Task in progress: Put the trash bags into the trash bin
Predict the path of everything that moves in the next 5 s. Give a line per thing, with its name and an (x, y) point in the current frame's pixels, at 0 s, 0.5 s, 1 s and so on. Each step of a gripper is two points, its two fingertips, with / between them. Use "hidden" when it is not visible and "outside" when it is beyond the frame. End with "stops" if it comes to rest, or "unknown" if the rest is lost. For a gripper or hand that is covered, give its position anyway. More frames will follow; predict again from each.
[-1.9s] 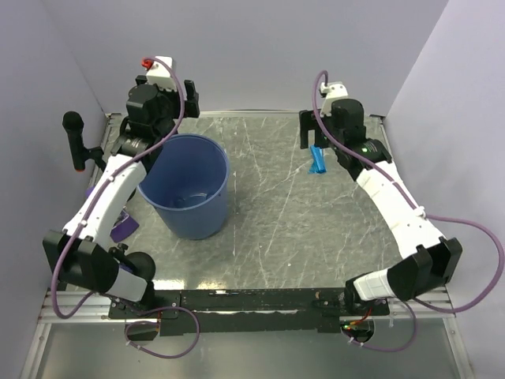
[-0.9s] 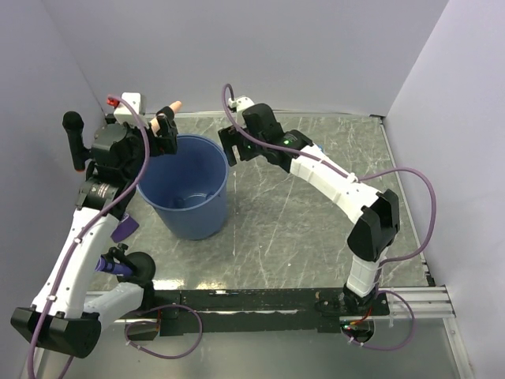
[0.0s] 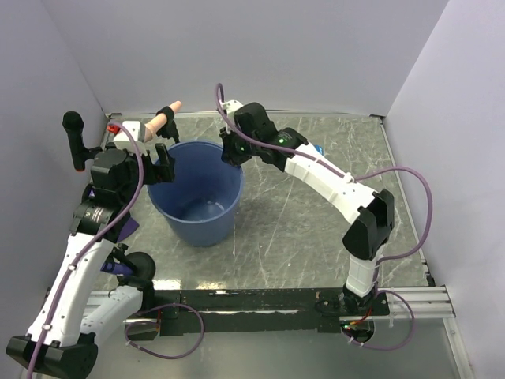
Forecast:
blue trash bin: (196, 193) (246, 128) (258, 110) (263, 111) stops
roll of blue trash bags: (317, 159) (317, 159) (317, 159) (317, 159) (317, 159) (317, 159) (318, 161) (318, 163) (302, 161) (294, 160) (294, 161)
single blue trash bag: (317, 159) (317, 159) (317, 159) (317, 159) (317, 159) (317, 159) (318, 162) (318, 164) (302, 161) (293, 161) (293, 162)
robot's left gripper: (142, 157)/(172, 158) (151, 158)/(180, 159) (159, 159)/(187, 161) (167, 160)/(193, 162) (170, 167)/(195, 170) (171, 168)/(195, 171) (178, 172)/(200, 174) (204, 168)/(223, 175) (248, 167)/(259, 179) (277, 168)/(281, 180) (293, 166)/(295, 178)
robot's right gripper: (225, 156)/(225, 156) (284, 106)/(284, 106) (283, 89)/(292, 89) (298, 87)/(317, 88) (317, 159)/(331, 158) (314, 163)/(324, 162) (318, 165)/(324, 164) (322, 164)/(323, 164) (303, 163)/(304, 163) (298, 167)/(299, 166) (298, 169)/(299, 169)

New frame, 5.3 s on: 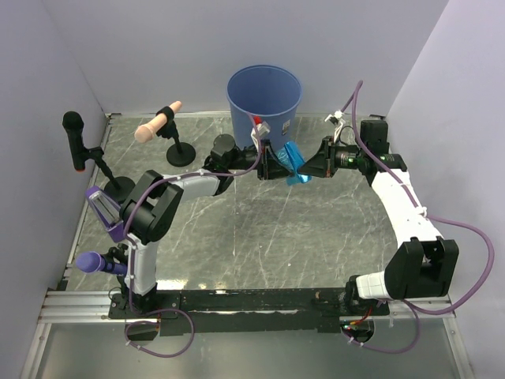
roll of blue trash bags: (294, 163) (293, 177) (288, 202) (301, 196) (322, 191) (329, 190) (329, 190) (328, 182) (323, 170) (317, 159) (312, 152)
single blue trash bag: (293, 163) (289, 180) (277, 201) (257, 185) (256, 197) (254, 208) (257, 211) (258, 211) (256, 207) (252, 201) (250, 196)
robot's left gripper: (294, 173)/(294, 174) (287, 191)/(287, 191) (265, 196)/(265, 196) (220, 176)/(220, 176) (198, 203)/(198, 203) (181, 229)/(181, 229) (188, 224)/(188, 226) (197, 199)/(205, 214) (238, 148)/(247, 166) (274, 141)/(275, 165) (287, 148)/(286, 161)
robot's right gripper: (298, 170)/(299, 169) (298, 187)/(304, 187) (309, 191)/(321, 194) (312, 187)/(327, 189) (311, 182)/(326, 185) (316, 183)/(331, 184) (321, 183)/(331, 181) (325, 186)/(325, 186) (306, 154)/(307, 153) (302, 149)/(304, 147) (303, 145)/(305, 143)

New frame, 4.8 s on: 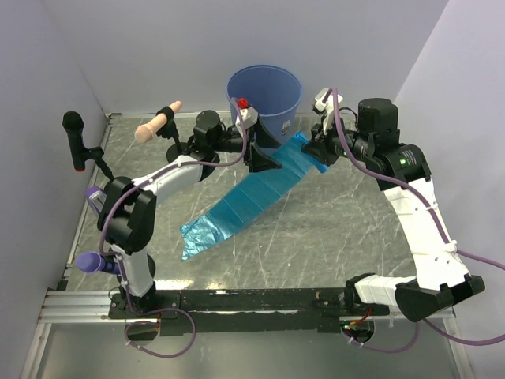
roll of blue trash bags: (312, 152) (312, 150) (312, 148) (308, 146) (309, 142) (317, 134) (317, 132) stops
single blue trash bag: (250, 197) (251, 195) (251, 194) (251, 190) (259, 184) (271, 176) stops
robot's left gripper: (283, 148)/(282, 165) (292, 149)/(292, 158) (292, 152)/(292, 152) (294, 151)/(294, 151) (303, 144)/(303, 144) (301, 145)/(299, 153) (287, 123)/(290, 144) (302, 127)/(302, 141) (306, 132)/(306, 136) stops
robot's right gripper: (304, 147)/(305, 146) (302, 144)/(304, 142) (302, 144)/(304, 142) (306, 139)/(308, 138) (304, 135)/(306, 135) (313, 128)/(315, 128) (308, 123)/(310, 122) stops

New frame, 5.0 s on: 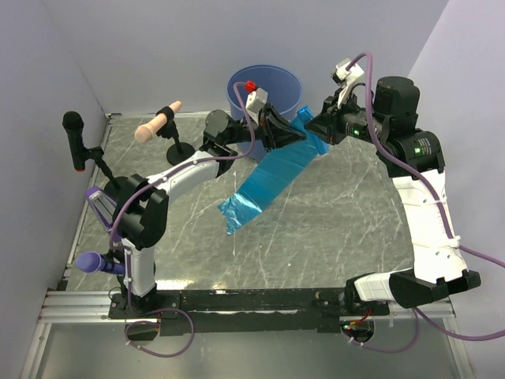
roll of blue trash bags: (314, 130) (314, 130) (314, 130) (313, 130) (313, 130) (313, 130) (315, 131) (320, 136) (345, 141) (349, 147) (348, 154)
single blue trash bag: (271, 174) (271, 174) (271, 173) (271, 173) (271, 173) (270, 173) (269, 172) (272, 175) (290, 175) (280, 166) (263, 156)
robot's left gripper: (306, 135)/(306, 136) (306, 135)/(306, 136) (306, 138)/(306, 139) (306, 137)/(306, 139) (306, 135)/(306, 138) (305, 133)/(305, 133) (307, 133)/(307, 133) (320, 136)/(320, 136) (331, 144)/(331, 144) (287, 130)/(287, 130) (276, 112)/(276, 112)
robot's right gripper: (306, 124)/(308, 122) (306, 124)/(308, 122) (305, 123)/(307, 122) (305, 123)/(307, 122) (305, 123)/(307, 122) (305, 123)/(307, 122) (313, 121)/(316, 120) (314, 130)/(316, 130) (354, 136)/(356, 137) (354, 143)/(356, 144) (343, 130)/(360, 132)

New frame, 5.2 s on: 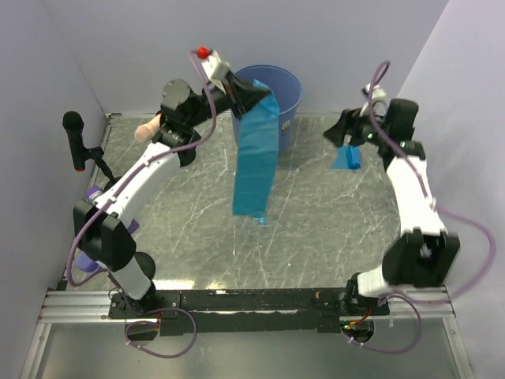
single blue trash bag: (256, 152) (241, 115) (230, 107) (224, 106) (240, 123) (269, 163) (295, 198) (297, 193) (298, 186) (298, 177) (300, 178)
robot's left gripper: (270, 89)/(270, 89) (260, 45)/(260, 45) (246, 38)/(246, 38) (242, 31)/(242, 31) (219, 62)/(234, 70) (181, 107)/(204, 125) (240, 207)/(240, 232) (272, 215)/(272, 237) (272, 178)/(280, 195) (282, 183)/(290, 195) (293, 186)/(296, 192)
robot's right gripper: (323, 134)/(341, 130) (265, 167)/(276, 154) (246, 136)/(256, 116) (221, 147)/(223, 138) (254, 141)/(254, 141) (272, 156)/(272, 156) (293, 178)/(293, 178) (294, 176)/(294, 176) (295, 168)/(295, 168) (294, 162)/(294, 162) (294, 162)/(294, 162)

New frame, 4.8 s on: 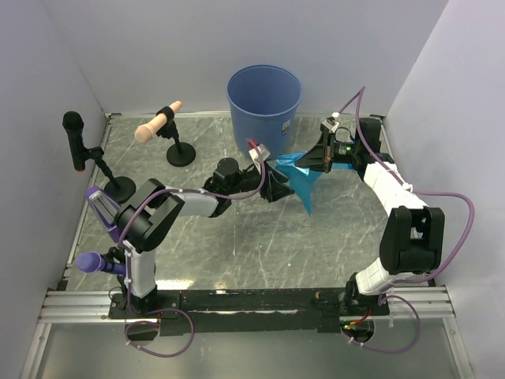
single blue trash bag: (300, 178) (299, 178) (298, 178) (296, 176) (291, 183) (278, 176) (270, 173) (266, 176) (265, 179) (269, 180) (271, 180)
robot's left gripper: (288, 181)/(294, 191) (295, 191)/(295, 191) (272, 180)/(280, 192) (284, 180)/(287, 188) (283, 192)/(283, 192) (269, 172)/(269, 172) (263, 174)/(263, 174) (262, 174)/(262, 174) (237, 146)/(242, 153) (242, 149)/(245, 169) (250, 155)/(250, 164)
robot's right gripper: (295, 163)/(295, 163) (294, 161)/(294, 161) (294, 158)/(294, 158) (290, 160)/(290, 160) (302, 152)/(307, 157) (298, 207)/(307, 179) (292, 206)/(292, 180) (273, 189)/(271, 180) (271, 158)/(271, 158) (272, 172)/(272, 172) (272, 171)/(272, 171)

